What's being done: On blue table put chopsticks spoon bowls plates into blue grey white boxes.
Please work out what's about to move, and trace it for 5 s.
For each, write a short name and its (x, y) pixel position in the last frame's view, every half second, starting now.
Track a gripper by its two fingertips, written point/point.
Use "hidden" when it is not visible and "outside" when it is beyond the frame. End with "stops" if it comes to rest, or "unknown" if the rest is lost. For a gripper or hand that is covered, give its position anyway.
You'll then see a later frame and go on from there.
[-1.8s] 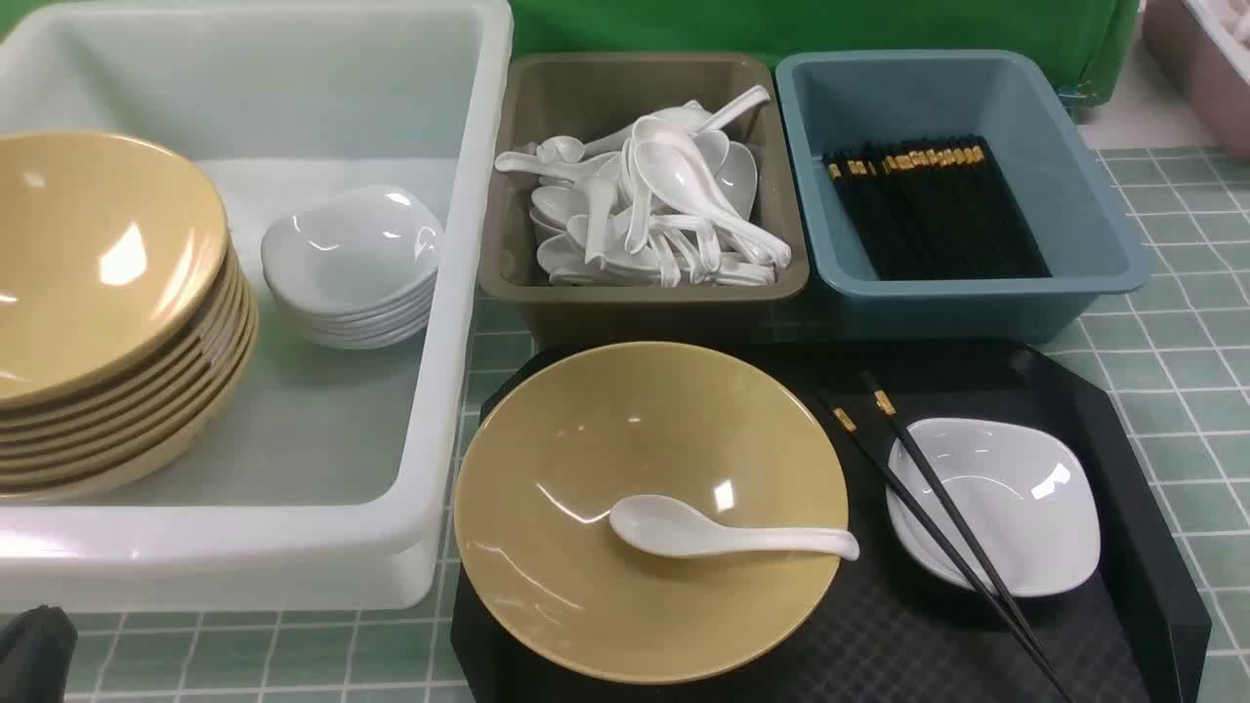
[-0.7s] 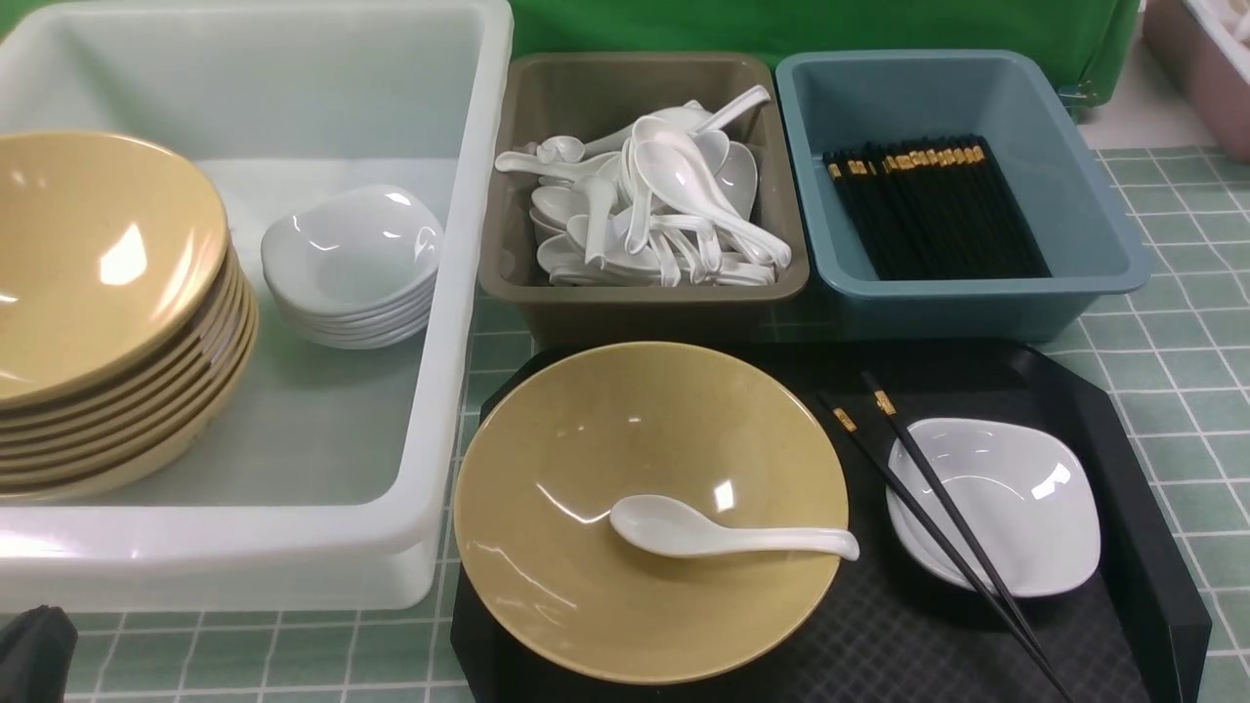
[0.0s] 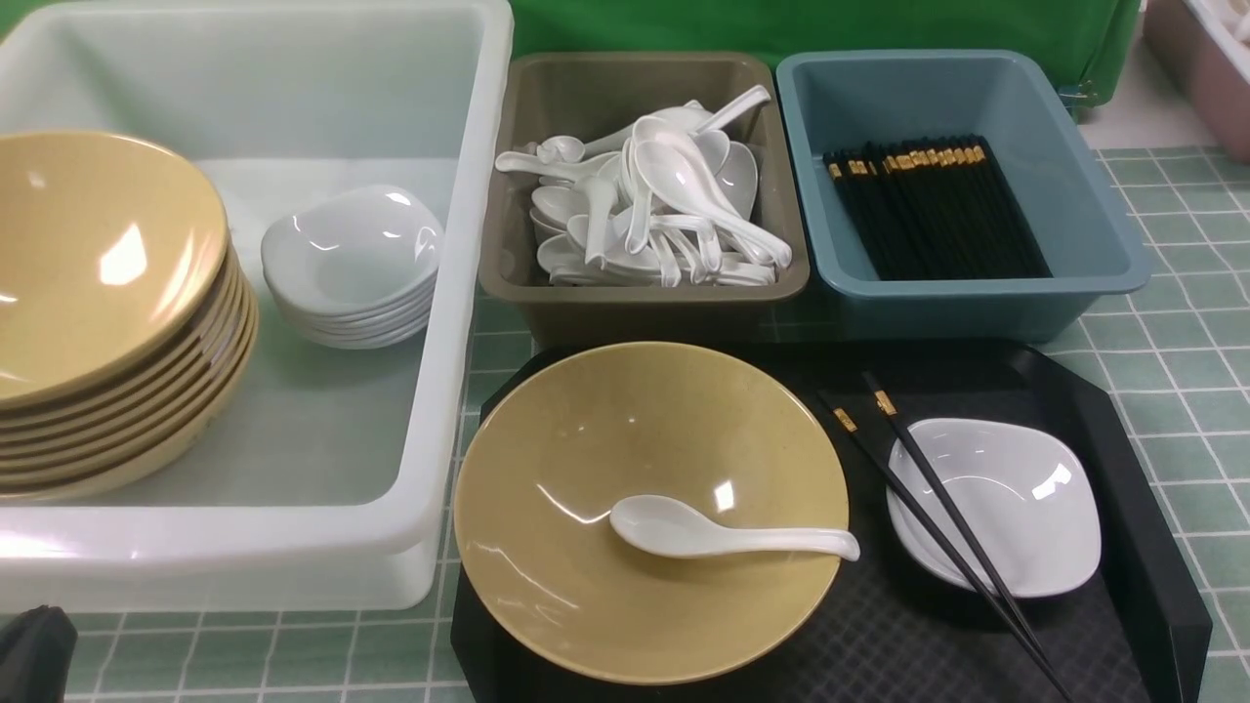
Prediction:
black chopstick with gold band: (945, 547) (945, 547) (945, 547) (945, 547) (945, 547) (945, 547) (945, 547) (959, 531) (976, 512) (1001, 351) (966, 176)
black chopstick with gold band: (957, 519) (957, 519) (957, 519) (957, 519) (957, 519) (957, 519) (957, 519) (968, 511) (982, 500) (1008, 347) (973, 174)
robot's left gripper: (50, 632)/(51, 632) (97, 583)/(97, 583) (16, 497)/(16, 496) outside (350, 457)/(350, 457) (527, 552)/(527, 553) (524, 535)/(524, 535) (516, 511)/(516, 512) (525, 501)/(525, 502) (684, 371)/(685, 371) (718, 4)/(719, 4)
robot's right gripper: outside outside outside outside (1212, 487)/(1222, 482) (977, 496)/(1024, 466) (917, 528)/(977, 485) (913, 538)/(972, 495) (943, 534)/(960, 521) (977, 370)/(997, 359) (957, 62)/(980, 59)

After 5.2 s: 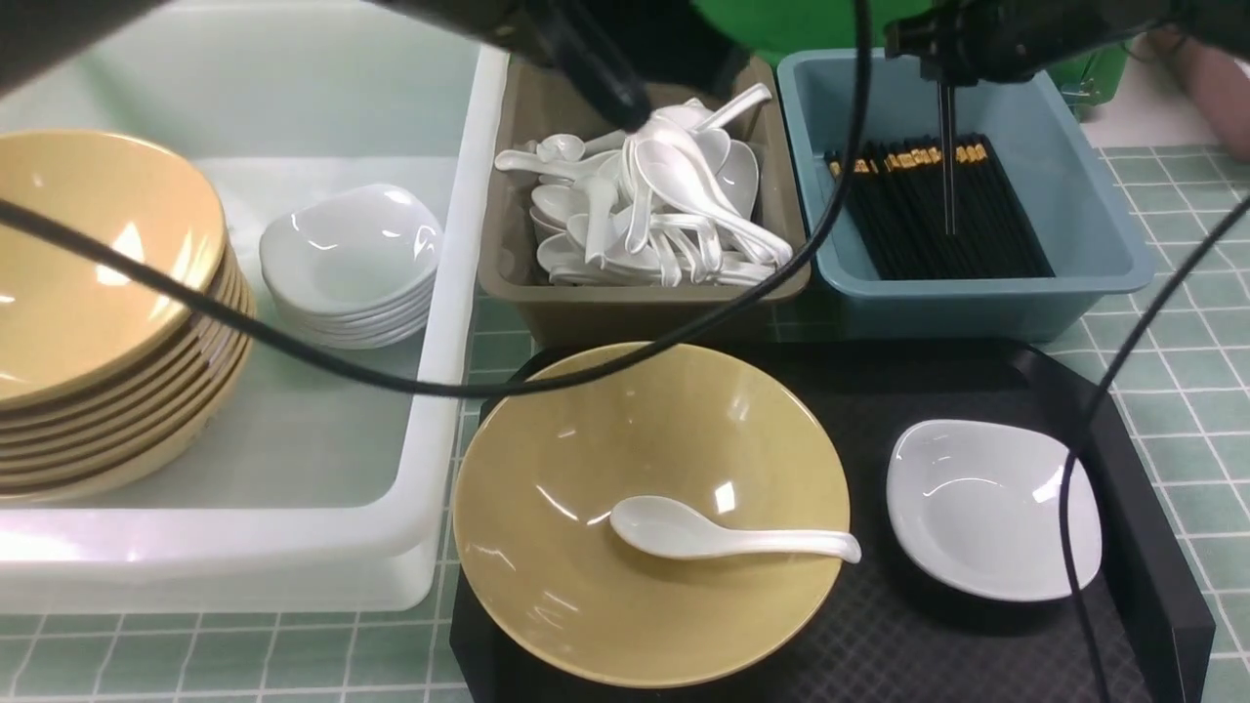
black chopstick with gold band: (945, 125) (855, 223) hidden hidden hidden (855, 223) stops
black chopstick with gold band: (951, 125) (885, 217) (885, 217) hidden hidden (885, 217) stops
white soup spoon: (727, 531) (727, 531) (727, 531) (727, 531) (713, 472) (710, 258) (696, 87) (599, 130) hidden hidden hidden
large yellow bowl: (650, 512) (650, 512) (650, 512) (650, 512) (650, 512) (650, 512) (650, 512) (650, 512) (650, 512) (650, 512) (717, 517)
robot's left gripper: (658, 40)/(658, 40) (449, 186)/(449, 186) (289, 488)/(290, 489) (291, 472)/(292, 472) (343, 395)/(344, 395) (249, 192)/(250, 192) (295, 282)/(296, 282) (378, 269)/(378, 269) (593, 287)/(624, 309) (590, 332)/(635, 373) (601, 408)/(618, 422)
robot's right gripper: (926, 66)/(948, 65) (915, 112)/(984, 86) (756, 303)/(802, 238) (730, 560)/(740, 480) (746, 570)/(748, 544) (681, 229)/(694, 202) (645, 41)/(682, 17) outside (888, 101)/(918, 75) (1031, 312)/(1054, 286) (1013, 279)/(1033, 254)

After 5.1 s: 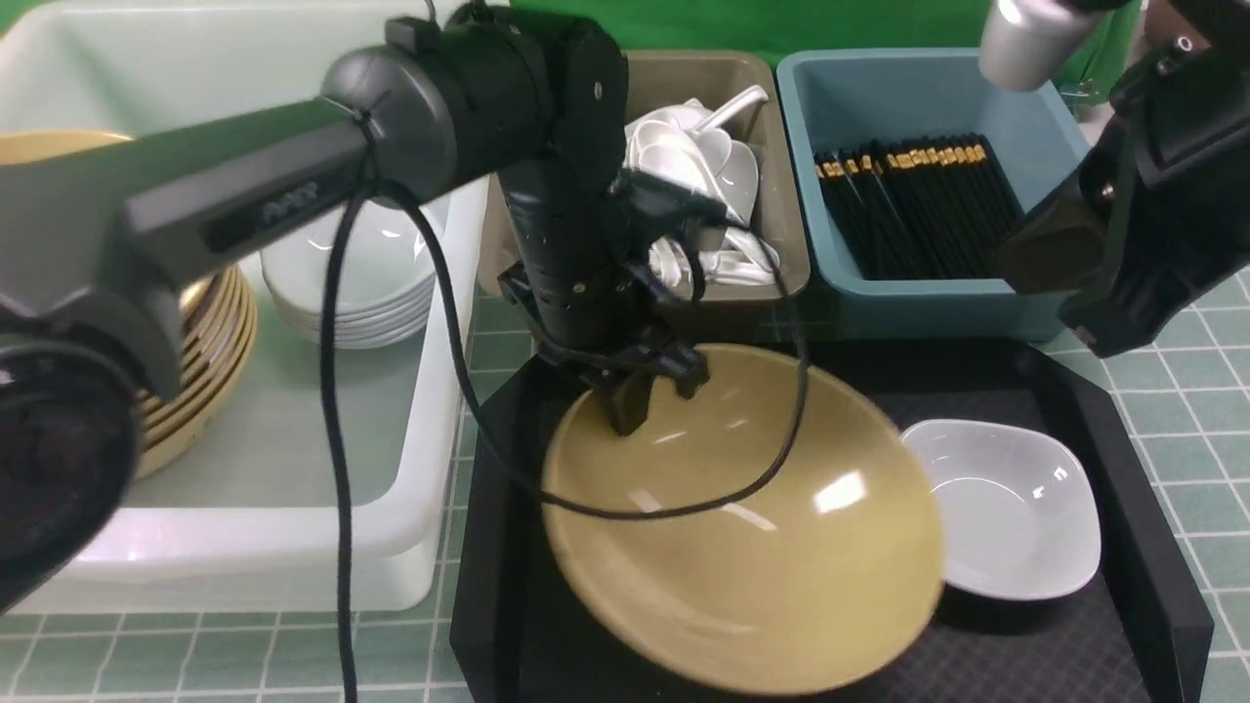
large yellow bowl: (742, 519) (611, 294) (212, 179) (64, 217) (55, 241) (55, 252) stops
small white dish: (992, 508) (992, 508) (992, 508) (992, 508) (992, 508) (992, 508) (992, 508) (993, 510) (952, 438) (734, 118) (556, 145)
robot's left gripper: (623, 412)/(629, 416) (489, 148)/(490, 148) outside outside outside (100, 72)/(194, 55) (757, 369)/(824, 408) (900, 418)/(960, 456) (941, 436)/(946, 438) outside (171, 18)/(172, 18)
robot's right gripper: (1007, 270)/(1018, 255) (735, 124)/(739, 114) (400, 274)/(403, 263) (338, 354)/(340, 343) (363, 376)/(364, 365) (569, 270)/(571, 259) (1099, 362)/(1105, 353) outside outside (864, 212)/(869, 203) (496, 295)/(500, 284)

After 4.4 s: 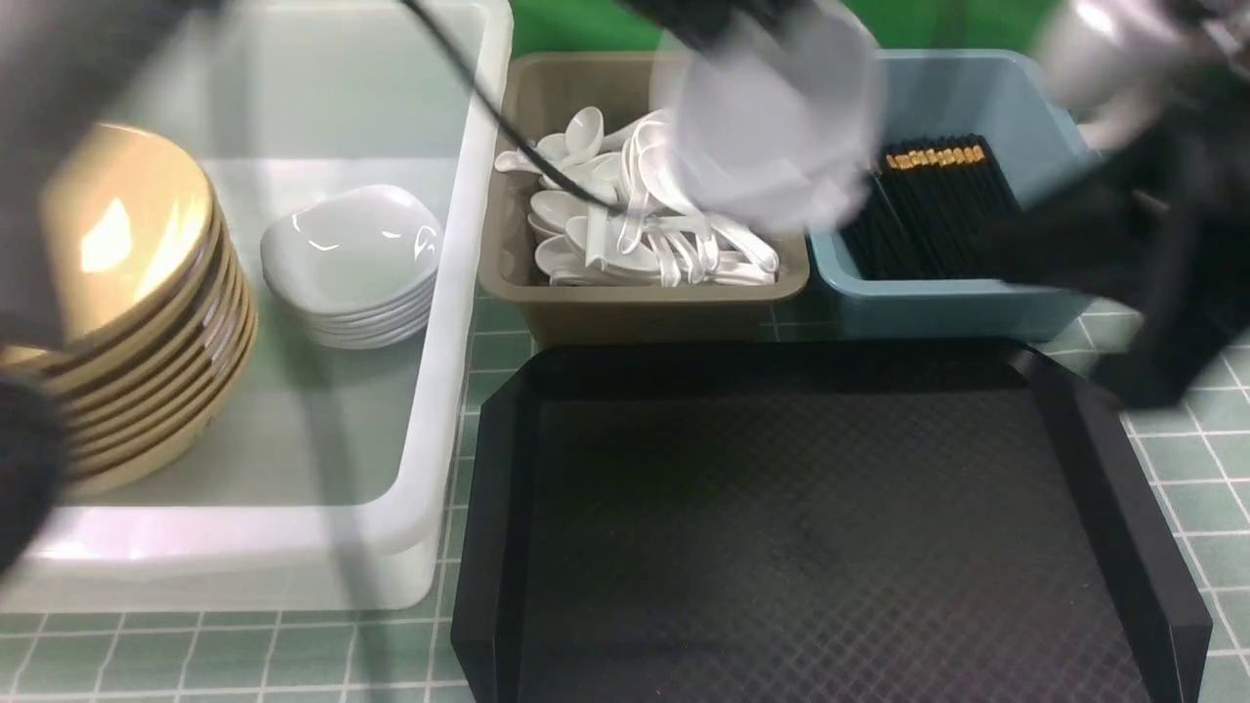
small white dish: (770, 113) (591, 139) (413, 165) (349, 196) (347, 244) stops
robot's left gripper: (681, 2)/(682, 2) outside (274, 104)/(275, 104) (289, 151)/(297, 151) (227, 111)/(297, 121) outside outside outside stops
robot's right gripper: (985, 249)/(991, 239) (497, 272)/(502, 261) (562, 332)/(565, 321) (573, 304)/(577, 293) (592, 316)/(595, 305) (735, 264)/(741, 251) (933, 365)/(940, 348) outside outside (1240, 500)/(1248, 483) outside

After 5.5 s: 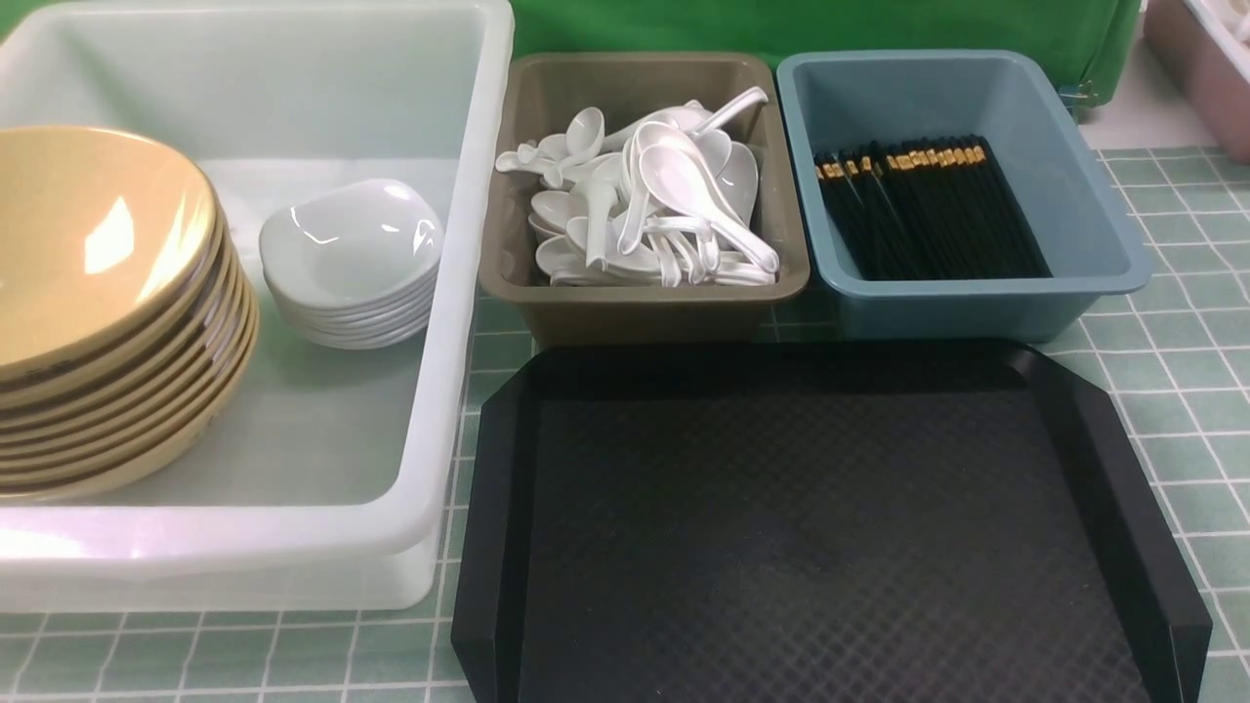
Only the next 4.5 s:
robot's left gripper: outside outside outside outside outside (56, 628)/(57, 628) stops

